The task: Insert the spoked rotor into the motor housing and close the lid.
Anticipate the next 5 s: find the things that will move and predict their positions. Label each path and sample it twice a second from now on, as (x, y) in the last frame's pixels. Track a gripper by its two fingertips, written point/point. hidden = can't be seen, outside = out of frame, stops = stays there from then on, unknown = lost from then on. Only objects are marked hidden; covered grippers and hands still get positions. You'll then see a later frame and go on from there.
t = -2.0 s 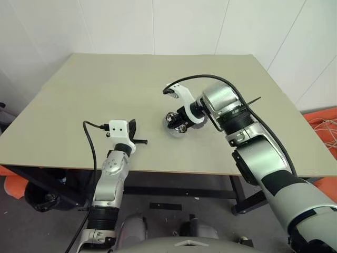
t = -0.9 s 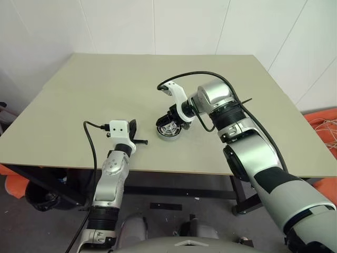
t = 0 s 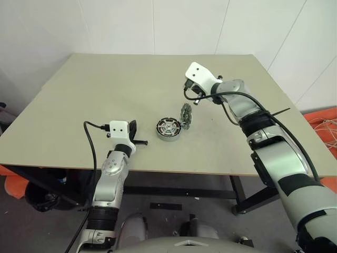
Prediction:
right gripper: (189, 90)/(193, 85) (187, 111)/(191, 107) (173, 120)/(176, 116) (167, 125)/(170, 122) (164, 119)/(167, 115) (162, 127)/(171, 114) (160, 129)/(170, 114) (160, 130)/(169, 116) stops

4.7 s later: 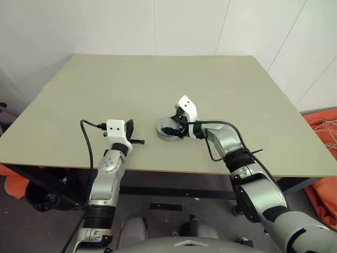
left gripper: (132, 119)/(130, 121) (132, 120)/(130, 122) (132, 120)/(130, 122) (132, 120)/(130, 122) (132, 120)/(130, 122) (141, 121)/(139, 126) (153, 123)/(150, 131) (161, 125)/(159, 135) (161, 123)/(159, 132) (161, 123)/(160, 132) (164, 124)/(162, 133)

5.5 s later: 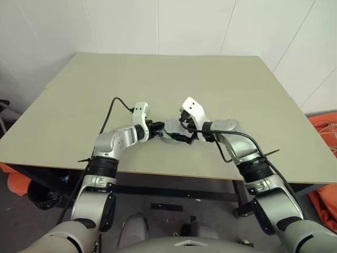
grey motor housing with hinged lid: (172, 131) (174, 131) (174, 131) (174, 131) (174, 131) (174, 131) (172, 129) (172, 129) (173, 127) (172, 127) (169, 119)
left gripper: (165, 124)/(163, 134) (166, 124)/(164, 134) (166, 124)/(164, 134) (167, 124)/(165, 135) (166, 124)/(164, 135) (166, 124)/(164, 135) (163, 124)/(162, 134) (163, 124)/(162, 134) (164, 123)/(163, 132) (157, 103)/(152, 119) (142, 116)/(138, 132)
right gripper: (167, 133)/(179, 120) (180, 132)/(191, 121) (177, 130)/(189, 131) (177, 127)/(189, 136) (173, 126)/(185, 137) (174, 125)/(184, 138) (176, 126)/(181, 134) (176, 127)/(181, 134) (178, 125)/(182, 132) (176, 125)/(181, 132) (174, 118)/(179, 125)

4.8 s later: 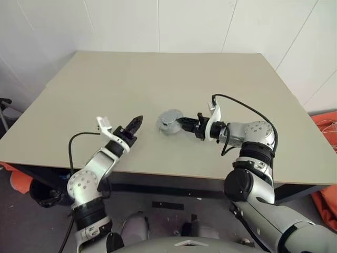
grey motor housing with hinged lid: (171, 121) (166, 116) (156, 105) (155, 109) (155, 111) (154, 113) (153, 114) (143, 113) (132, 112) (108, 118) (91, 129)
left gripper: (142, 116)/(136, 133) (142, 116)/(141, 130) (150, 114)/(151, 129) (145, 106)/(148, 123) (142, 101)/(146, 119) (145, 104)/(146, 120) (148, 107)/(147, 121) (139, 106)/(138, 120) (128, 105)/(128, 118) (103, 110)/(105, 122) (86, 121)/(90, 133)
right gripper: (176, 120)/(181, 126) (171, 115)/(176, 123) (163, 104)/(168, 112) (162, 108)/(167, 116) (161, 110)/(167, 119) (160, 112)/(165, 120) (159, 113)/(164, 122) (164, 111)/(170, 122) (170, 108)/(176, 121) (171, 109)/(177, 122) (170, 110)/(177, 124)

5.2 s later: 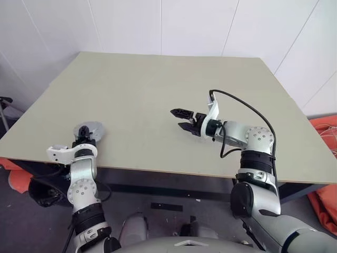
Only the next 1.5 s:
grey motor housing with hinged lid: (90, 133) (92, 137) (93, 140) (93, 139)
left gripper: (84, 126)/(88, 137) (84, 123)/(92, 140) (85, 135)/(92, 153) (124, 125)/(116, 143)

